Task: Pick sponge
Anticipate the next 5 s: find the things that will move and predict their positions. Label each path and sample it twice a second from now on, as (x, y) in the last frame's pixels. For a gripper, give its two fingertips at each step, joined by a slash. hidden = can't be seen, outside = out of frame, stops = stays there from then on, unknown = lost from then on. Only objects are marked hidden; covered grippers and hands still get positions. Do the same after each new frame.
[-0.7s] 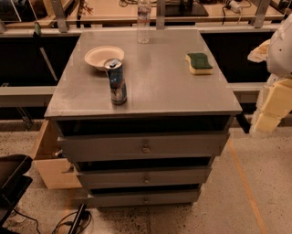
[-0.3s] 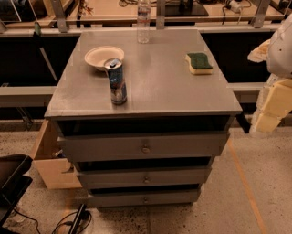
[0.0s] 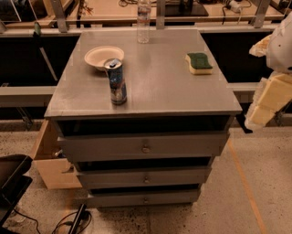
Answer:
robot gripper with yellow fingers: (251, 128)/(251, 117) (240, 102)/(250, 90) (233, 79)/(251, 68) (228, 59)/(252, 49) (225, 52)/(252, 42) (207, 50)/(244, 37) (189, 50)/(234, 40) (174, 52)/(224, 46) (174, 57)/(223, 52) (176, 62)/(223, 58) (181, 66)/(218, 62)

